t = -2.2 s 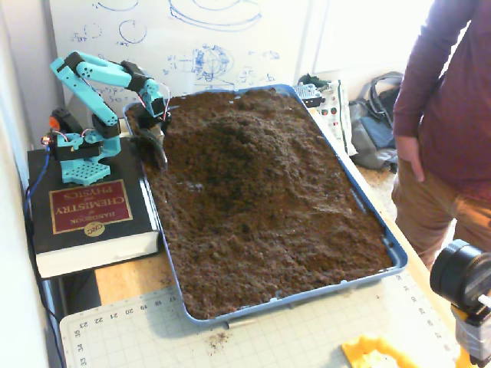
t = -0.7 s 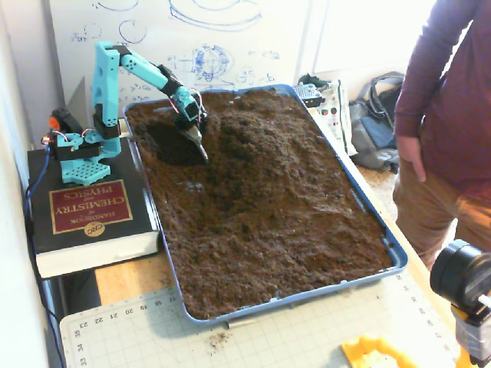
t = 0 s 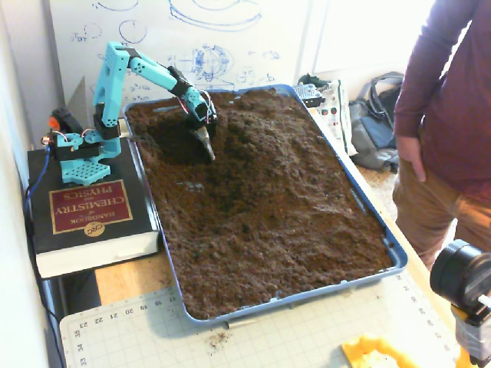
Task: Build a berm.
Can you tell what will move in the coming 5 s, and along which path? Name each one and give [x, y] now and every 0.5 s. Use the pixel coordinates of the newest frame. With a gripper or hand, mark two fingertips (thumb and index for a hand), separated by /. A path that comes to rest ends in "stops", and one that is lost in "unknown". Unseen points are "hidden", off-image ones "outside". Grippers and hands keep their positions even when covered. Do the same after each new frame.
metal scraper blade: [203, 139] [216, 130] [229, 107] [184, 129] [154, 134] [156, 138] [167, 137] [191, 129] [215, 120] [225, 116] [225, 108]
robot gripper: [204, 139]/[211, 136] [216, 129]/[223, 126] [225, 105]/[232, 101] [182, 127]/[189, 123] [155, 133]/[161, 129] [158, 134]/[164, 131] [169, 132]/[176, 130] [193, 125]/[200, 123] [216, 119]/[223, 116] [226, 114]/[232, 111] [224, 106]/[230, 102]

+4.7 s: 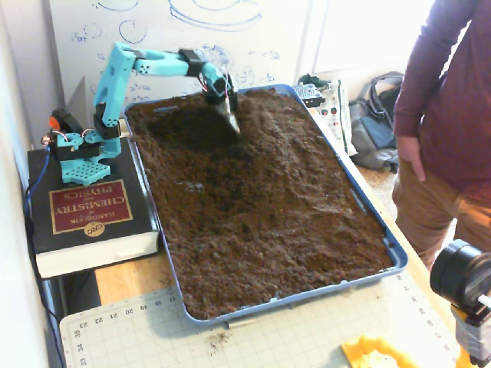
metal scraper blade: [228, 114] [224, 105] [256, 102] [296, 139] [295, 166] [282, 169] [266, 169] [261, 163] [282, 115] [282, 103] [288, 112]
robot gripper: [228, 113]/[235, 110] [221, 101]/[228, 97] [252, 99]/[259, 95] [294, 139]/[300, 135] [294, 167]/[300, 164] [282, 171]/[288, 168] [266, 170]/[272, 169] [261, 162]/[267, 161] [282, 116]/[288, 113] [281, 101]/[286, 98] [284, 111]/[290, 107]

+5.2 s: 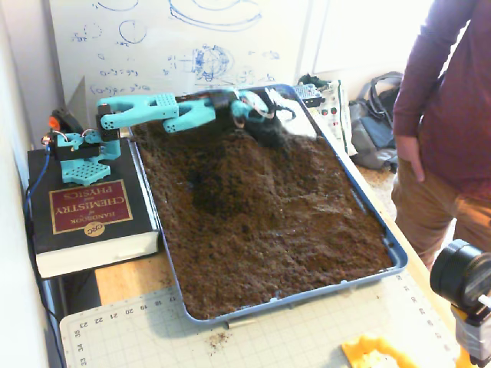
metal scraper blade: [295, 118] [287, 144] [278, 145] [263, 145] [250, 145] [257, 114] [283, 89] [267, 101] [259, 110] [257, 119] [246, 121]
robot gripper: [289, 120]/[295, 115] [284, 144]/[290, 141] [276, 144]/[283, 142] [260, 144]/[267, 141] [248, 144]/[254, 142] [255, 113]/[261, 110] [282, 86]/[288, 81] [263, 100]/[269, 96] [256, 110]/[262, 107] [255, 119]/[261, 116] [245, 119]/[252, 117]

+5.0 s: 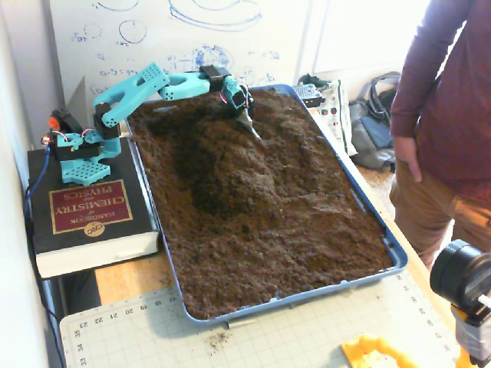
metal scraper blade: [246, 121] [230, 123] [245, 111] [256, 103] [251, 113] [246, 123] [238, 127] [244, 122] [268, 132] [269, 144] [252, 150]
robot gripper: [245, 119]/[252, 117] [232, 121]/[239, 119] [244, 109]/[250, 106] [253, 101]/[258, 97] [248, 111]/[254, 107] [243, 120]/[249, 116] [234, 125]/[241, 122] [240, 121]/[246, 118] [264, 130]/[271, 127] [266, 143]/[273, 141] [250, 151]/[257, 149]

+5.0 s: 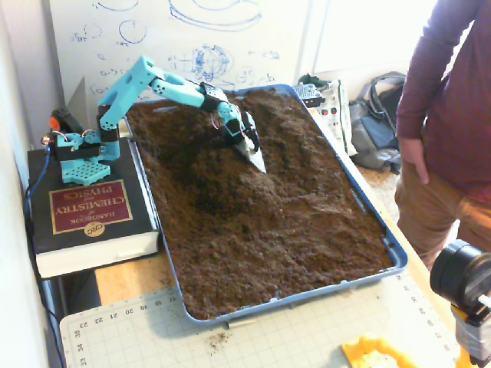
metal scraper blade: [252, 150] [241, 150] [250, 162] [264, 177] [269, 185] [261, 184] [256, 179] [264, 160] [264, 140] [250, 141] [240, 141]
robot gripper: [250, 151]/[257, 149] [241, 150]/[247, 148] [249, 162]/[256, 159] [263, 176]/[270, 173] [268, 184]/[275, 181] [260, 183]/[267, 181] [256, 178]/[263, 175] [262, 156]/[269, 154] [262, 138]/[268, 134] [248, 140]/[254, 137] [238, 140]/[244, 137]
human hand: [426, 183]/[415, 174] [426, 183]/[415, 174] [425, 183]/[414, 174] [423, 183]/[412, 174] [422, 183]/[411, 174] [423, 183]/[412, 174] [423, 183]/[412, 174] [421, 168]/[411, 165] [346, 127]/[337, 132] [223, 108]/[216, 112] [180, 118]/[177, 125]

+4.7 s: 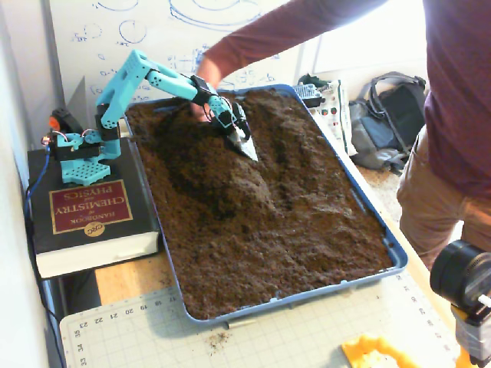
metal scraper blade: [243, 141] [237, 141] [203, 130] [168, 136] [170, 147] [168, 149] [156, 146] [144, 141] [149, 135] [157, 131] [161, 136]
robot gripper: [242, 140]/[248, 137] [235, 140]/[242, 137] [202, 126]/[210, 123] [169, 129]/[177, 127] [174, 143]/[181, 140] [170, 146]/[177, 143] [159, 141]/[166, 138] [147, 135]/[154, 133] [152, 130]/[158, 127] [160, 126]/[167, 123] [163, 130]/[170, 127]
human hand: [210, 117]/[201, 121] [160, 119]/[160, 127] [225, 107]/[224, 124] [286, 135]/[278, 147] [326, 165]/[326, 182] [403, 164]/[390, 178] [417, 160]/[404, 169] [414, 156]/[404, 161] [407, 167]/[399, 171] [402, 179]/[395, 183] [402, 179]/[395, 184]

